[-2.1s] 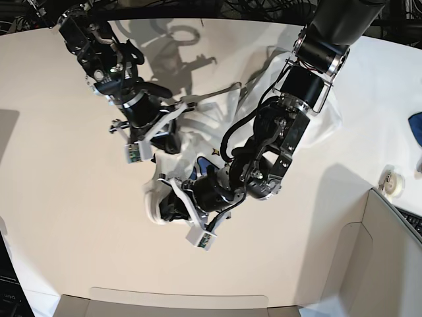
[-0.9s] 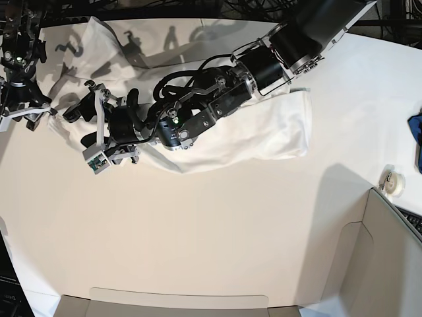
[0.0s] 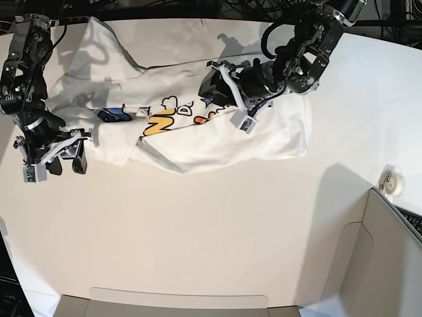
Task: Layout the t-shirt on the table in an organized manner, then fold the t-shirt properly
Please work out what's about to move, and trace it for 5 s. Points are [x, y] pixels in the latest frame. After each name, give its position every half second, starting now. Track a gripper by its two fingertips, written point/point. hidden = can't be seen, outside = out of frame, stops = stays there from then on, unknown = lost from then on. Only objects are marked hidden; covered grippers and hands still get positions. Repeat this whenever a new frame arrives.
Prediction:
robot's left gripper: [212, 100]/[200, 94] [223, 90]/[212, 84] [228, 89]/[220, 85] [227, 82]/[226, 81] [227, 81]/[226, 80] stops
robot's right gripper: [85, 165]/[65, 165] [85, 144]/[68, 145] [100, 144]/[83, 147] [106, 149]/[105, 149] [65, 193]/[65, 193] [93, 159]/[80, 161] [90, 137]/[75, 140] [92, 131]/[79, 131] [104, 148]/[90, 150] [134, 151]/[121, 152] [129, 144]/[128, 144]

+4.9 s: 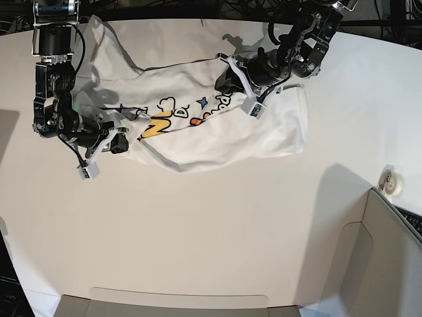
white printed t-shirt: [183, 107] [168, 114] [160, 118] [162, 116] [169, 104] [172, 107] [172, 109] [170, 111] stops
robot's left gripper: [226, 77]/[225, 77] [226, 77]/[225, 77] [226, 76]/[225, 76] [228, 64]/[227, 63] [239, 67]/[238, 66] [245, 82]/[241, 79] [278, 109]/[262, 102] [306, 89]/[291, 84] [310, 74]/[295, 64] [293, 59]/[283, 46] [293, 70]/[290, 66]
robot's right gripper: [128, 144]/[127, 144] [117, 190]/[116, 190] [96, 213]/[94, 214] [97, 237]/[70, 242] [105, 216]/[75, 218] [134, 124]/[105, 132] [123, 97]/[96, 107] [96, 105]/[69, 112] [88, 112]/[61, 120] [91, 112]/[63, 121] [92, 111]/[64, 121]

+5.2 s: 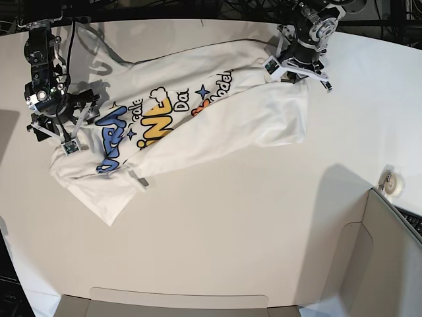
white printed t-shirt: [169, 114] [164, 116] [168, 117] [173, 118] [175, 118] [176, 118] [178, 121] [184, 125] [189, 128] stops
robot's left gripper: [299, 76]/[299, 76] [307, 147]/[307, 147] [288, 213]/[288, 213] [305, 221]/[302, 219] [292, 177]/[290, 176] [283, 185]/[282, 185] [288, 177]/[287, 177] [326, 192]/[320, 194] [331, 179]/[312, 185] [325, 78]/[312, 81] [330, 59]/[321, 69]
robot's right gripper: [93, 111]/[66, 121] [96, 109]/[69, 120] [98, 106]/[71, 117] [98, 105]/[71, 116] [106, 97]/[79, 111] [108, 95]/[80, 109] [111, 91]/[84, 105] [112, 90]/[84, 104] [90, 107]/[60, 120] [121, 124]/[90, 138] [127, 124]/[96, 138]

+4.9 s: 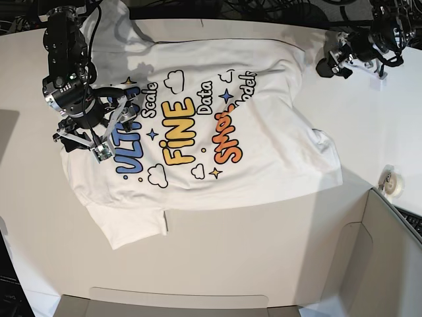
white printed t-shirt: [190, 128] [190, 128] [190, 128] [194, 129] [197, 130] [198, 130] [198, 131] [198, 131] [200, 131] [206, 132] [213, 132]
robot's left gripper: [330, 62]/[320, 71] [313, 43]/[307, 54] [284, 32]/[280, 43] [280, 49]/[277, 61] [315, 56]/[314, 66] [317, 49]/[316, 62] [294, 61]/[295, 74] [280, 57]/[281, 71] [302, 72]/[303, 84] [329, 87]/[329, 88] [359, 80]/[359, 80]
robot's right gripper: [127, 125]/[96, 139] [127, 124]/[96, 138] [126, 123]/[96, 137] [140, 100]/[112, 114] [151, 103]/[125, 118] [150, 104]/[124, 118] stops

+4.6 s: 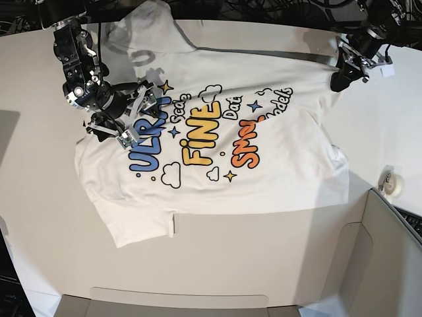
white printed t-shirt: [208, 132] [214, 132] [220, 132] [216, 131] [212, 130] [210, 129] [207, 128] [194, 124] [176, 116] [157, 108] [166, 106]
robot's left gripper: [335, 86]/[335, 87] [363, 78]/[364, 79] [384, 82]/[384, 82] [418, 82]/[418, 82] [367, 74]/[368, 79] [333, 72]/[333, 73] [325, 52]/[325, 52] [357, 49]/[357, 49] [357, 100]/[357, 100] [294, 103]/[294, 103] [318, 101]/[318, 101]
robot's right gripper: [150, 103]/[125, 118] [148, 103]/[122, 118] [142, 102]/[116, 116] [139, 100]/[113, 114] [130, 100]/[105, 115] [128, 98]/[103, 113] [124, 98]/[99, 113] [106, 99]/[79, 113] [95, 97]/[65, 109] [103, 98]/[73, 108] [102, 94]/[73, 104]

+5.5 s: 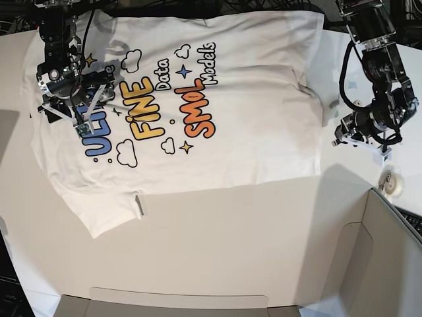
robot's left gripper: [337, 134]/[337, 134] [363, 86]/[360, 95] [323, 66]/[319, 71] [315, 69]/[310, 76] [303, 70]/[300, 78] [289, 66]/[285, 74] [283, 71]/[283, 84] [281, 73]/[281, 91] [272, 84]/[271, 103] [253, 77]/[249, 94] [255, 92]/[250, 96]

